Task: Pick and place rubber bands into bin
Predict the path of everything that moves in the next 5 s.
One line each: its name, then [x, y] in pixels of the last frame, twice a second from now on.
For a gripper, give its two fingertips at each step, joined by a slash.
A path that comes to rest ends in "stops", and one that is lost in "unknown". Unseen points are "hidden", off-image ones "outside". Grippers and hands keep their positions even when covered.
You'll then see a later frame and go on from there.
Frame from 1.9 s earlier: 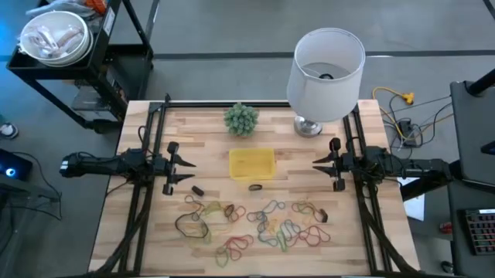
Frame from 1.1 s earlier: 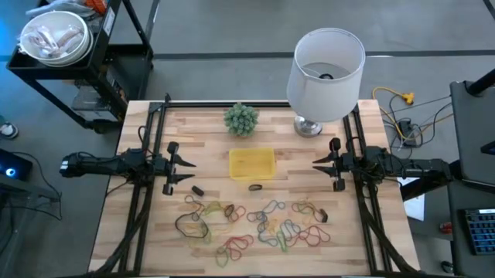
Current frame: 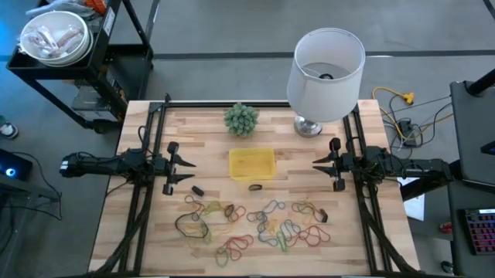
robot's left gripper: [197, 168]/[196, 176] [197, 168]/[196, 176] [197, 168]/[196, 176] [196, 167]/[195, 174] [192, 162]/[192, 170] [195, 164]/[194, 171] [192, 141]/[195, 147] [200, 170]/[199, 176] [204, 174]/[203, 180] [210, 172]/[208, 179] [206, 175]/[206, 182]
robot's right gripper: [312, 167]/[312, 163] [312, 167]/[312, 163] [312, 167]/[312, 164] [313, 166]/[313, 163] [314, 165]/[314, 162] [314, 165]/[314, 162] [314, 163]/[314, 160] [317, 165]/[316, 162] [318, 172]/[317, 169] [322, 179]/[321, 176] [318, 175]/[317, 172]

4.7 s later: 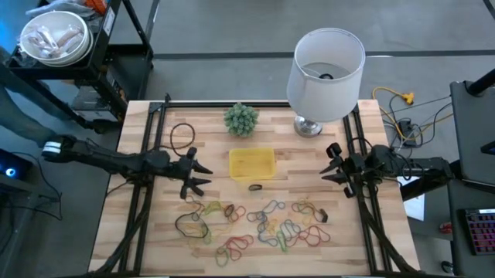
black rubber band: [198, 191] hidden hidden hidden hidden hidden hidden [249, 160] [259, 171] stops
robot's left gripper: [213, 173]/[212, 180] [205, 179]/[204, 186] [197, 183]/[197, 189] [197, 187]/[196, 194] [197, 186]/[196, 192] [204, 184]/[204, 185] [232, 164]/[232, 164] [245, 159]/[245, 160] [246, 155]/[246, 163] [227, 166]/[228, 175] [219, 169]/[219, 177]
robot's right gripper: [320, 177]/[319, 174] [318, 179]/[317, 176] [325, 188]/[323, 184] [322, 188]/[320, 185] [318, 187]/[316, 184] [318, 187]/[316, 184] [317, 187]/[316, 184] [317, 187]/[316, 184] [316, 188]/[314, 185] [306, 192]/[305, 189] [303, 206]/[303, 203]

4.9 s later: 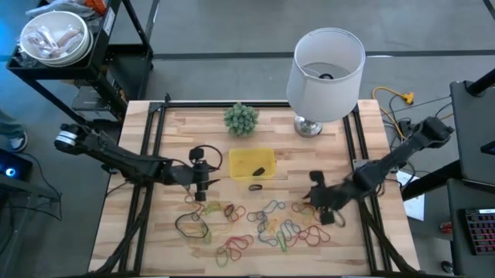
green rubber band: [306, 207] hidden hidden hidden hidden hidden hidden hidden hidden [277, 185] [271, 180]
robot's right gripper: [303, 204]/[302, 201] [302, 204]/[301, 201] [303, 203]/[303, 200] [303, 203]/[303, 200] [303, 200]/[303, 199] [304, 202]/[304, 202] [305, 203]/[305, 199] [306, 201]/[306, 199] [302, 199]/[302, 199] [286, 190]/[286, 190] [266, 162]/[266, 162]

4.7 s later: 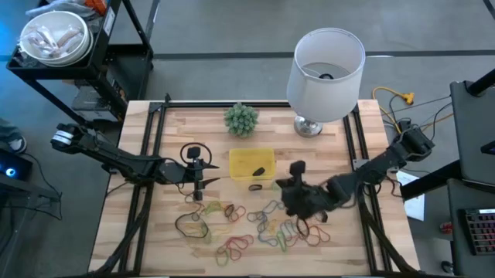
green rubber band: [277, 185] [267, 176] [257, 166] [251, 167] stops
black rubber band: [229, 210] [229, 210] [229, 210] [229, 210] [229, 210] [229, 210] [229, 210] [229, 210] [229, 210] [236, 195] [247, 168]
robot's left gripper: [219, 168]/[219, 177] [219, 168]/[219, 177] [219, 168]/[219, 177] [219, 168]/[219, 177] [219, 185]/[217, 194] [231, 196]/[229, 205] [232, 198]/[231, 207] [230, 200]/[229, 208] [229, 206]/[229, 206] [237, 192]/[237, 192] [247, 164]/[247, 164]
robot's right gripper: [275, 179]/[275, 179] [263, 158]/[264, 158] [257, 159]/[257, 158] [257, 166]/[259, 159] [264, 193]/[262, 186] [278, 214]/[277, 208] [284, 219]/[282, 214] stops

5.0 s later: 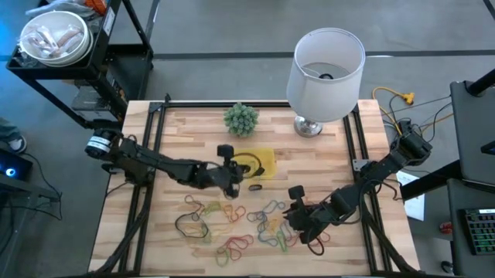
robot's left gripper: [247, 164]/[247, 164] [248, 157]/[248, 158] [247, 154]/[248, 160] [247, 155]/[248, 161] [244, 160]/[244, 166] [240, 165]/[240, 172] stops
robot's right gripper: [284, 216]/[283, 214] [284, 216]/[283, 214] [284, 216]/[283, 214] [284, 216]/[283, 214] [306, 211]/[306, 208] [320, 214]/[321, 211] [321, 215]/[326, 208] [323, 216]/[328, 210] [326, 214]/[327, 213] [310, 211]/[310, 211] [290, 192]/[290, 192]

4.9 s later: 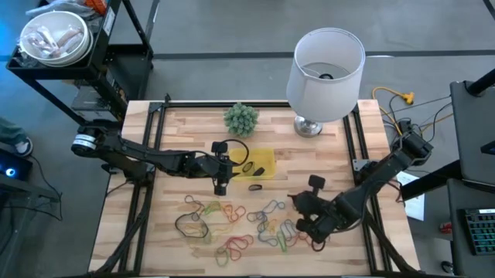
black rubber band: [293, 198] [279, 178] [268, 162] [267, 157] [266, 157] [266, 160] stops
robot's left gripper: [239, 165]/[239, 171] [239, 165]/[239, 171] [238, 165]/[238, 172] [238, 165]/[238, 172] [238, 165]/[238, 172] [238, 173]/[238, 180] [249, 191]/[247, 197] [257, 193]/[256, 199] [256, 189]/[256, 195] stops
robot's right gripper: [293, 196]/[293, 195] [278, 172]/[278, 172] [268, 160]/[268, 160] [266, 157]/[266, 157] [264, 158]/[266, 155] [265, 175]/[266, 168] [282, 192]/[282, 186] [298, 198]/[299, 193] stops

